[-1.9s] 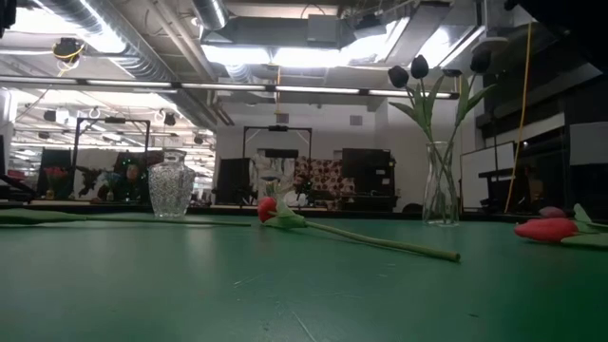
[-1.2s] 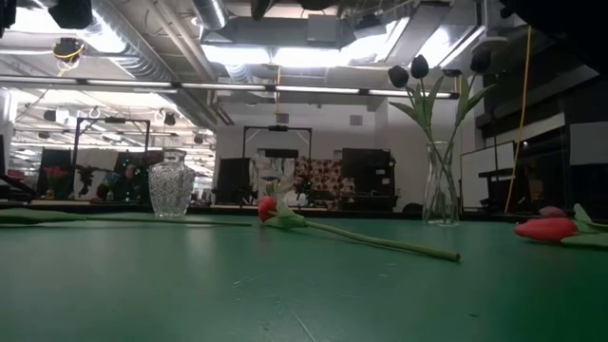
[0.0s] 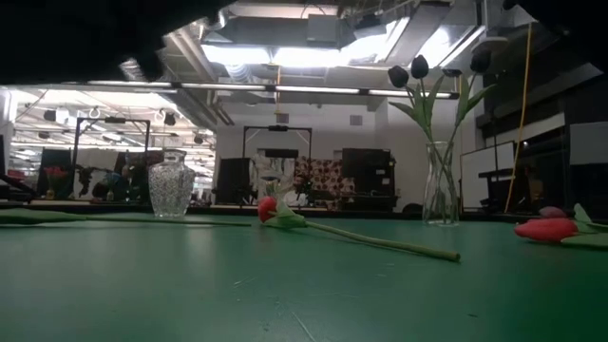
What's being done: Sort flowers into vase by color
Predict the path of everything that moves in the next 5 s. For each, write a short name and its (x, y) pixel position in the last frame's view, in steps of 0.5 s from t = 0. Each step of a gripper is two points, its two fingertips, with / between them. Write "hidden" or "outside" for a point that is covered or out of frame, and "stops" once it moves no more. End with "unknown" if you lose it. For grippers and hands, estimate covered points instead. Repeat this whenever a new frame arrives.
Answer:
red tulip: (337, 231) (337, 231) (337, 231) (337, 231) (337, 231) (337, 231) (336, 232) (335, 233) (336, 229) (337, 214) (304, 137)
robot's right gripper: outside (182, 35)/(191, 48) (339, 62)/(338, 63) (304, 155)/(322, 155) (287, 188)/(308, 188) (285, 187)/(308, 188) (284, 196)/(307, 197) (281, 220)/(305, 220) (298, 229)/(300, 229) (294, 210)/(294, 210) (247, 98)/(248, 98)

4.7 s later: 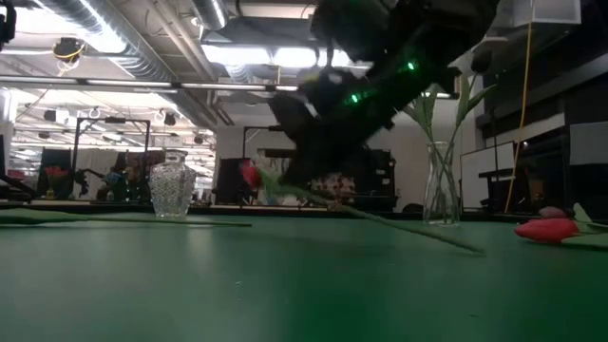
red tulip: (336, 205) (283, 91) (249, 42) (228, 35) (207, 28) (197, 16) (186, 4) (186, 2) (185, 2) (180, 7) (175, 13)
robot's right gripper: (281, 173)/(282, 173) (250, 34)/(250, 34) outside outside outside outside outside outside outside outside outside

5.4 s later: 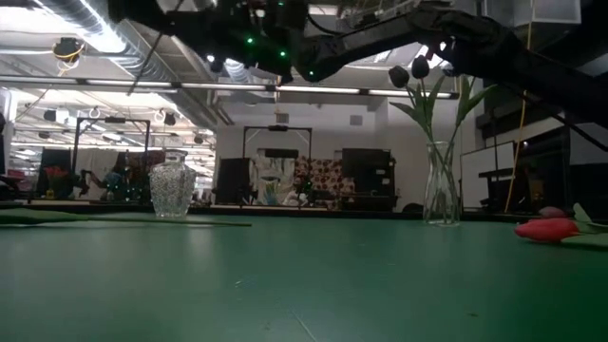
red tulip: (171, 17) (171, 28) (171, 34) (186, 52) (207, 72) (203, 69) (198, 65) (194, 62) (198, 82) (197, 87) (202, 92)
robot's left gripper: (173, 35)/(173, 35) (165, 50)/(165, 50) (166, 55)/(166, 55) (159, 57)/(161, 56) (144, 34)/(148, 32) (140, 28)/(145, 25) stops
robot's right gripper: (168, 0)/(171, 14) (162, 12)/(168, 24) (165, 19)/(165, 20) (179, 42)/(179, 43) (198, 72)/(198, 72) (194, 57)/(194, 57) (195, 49)/(195, 49) (187, 60)/(187, 60) (190, 80)/(190, 80) (189, 84)/(189, 84) (194, 93)/(194, 93)

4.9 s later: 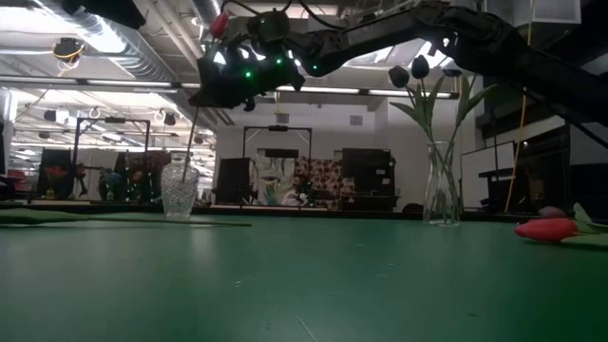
red tulip: (201, 94) (204, 83) (207, 71) (206, 77) (203, 88) (200, 96) (198, 103) (203, 102) (210, 100) (204, 115) (199, 130)
robot's right gripper: (194, 93)/(194, 93) (189, 64)/(189, 64) (204, 64)/(204, 64) (202, 67)/(202, 67) (193, 91)/(194, 91) (196, 111)/(196, 111) (189, 106)/(196, 111) (192, 103)/(206, 111) (206, 91)/(221, 99) (203, 92)/(217, 99) (235, 61)/(241, 70)

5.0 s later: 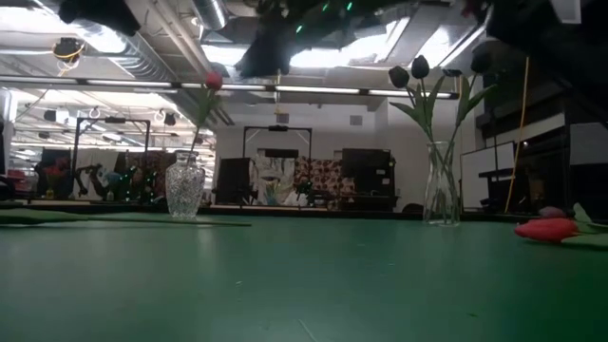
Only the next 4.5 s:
red tulip: (81, 219) (81, 219) (81, 219) (81, 219) (81, 219) (81, 219) (75, 220) (76, 204) (103, 123) (123, 58)
robot's left gripper: (135, 36)/(139, 31) (126, 88)/(130, 82) (95, 150)/(97, 147) (67, 163)/(64, 161) (60, 181)/(57, 181) (48, 202)/(44, 204) (19, 221)/(16, 223) (22, 210)/(22, 210) (81, 123)/(81, 123) (156, 43)/(156, 43)
robot's right gripper: (235, 61)/(241, 70) (271, 31)/(261, 49) (286, 31)/(274, 50) (294, 34)/(281, 54) (295, 32)/(282, 53) (295, 32)/(283, 53) (297, 32)/(285, 54) (302, 37)/(288, 57) outside/(305, 10) outside

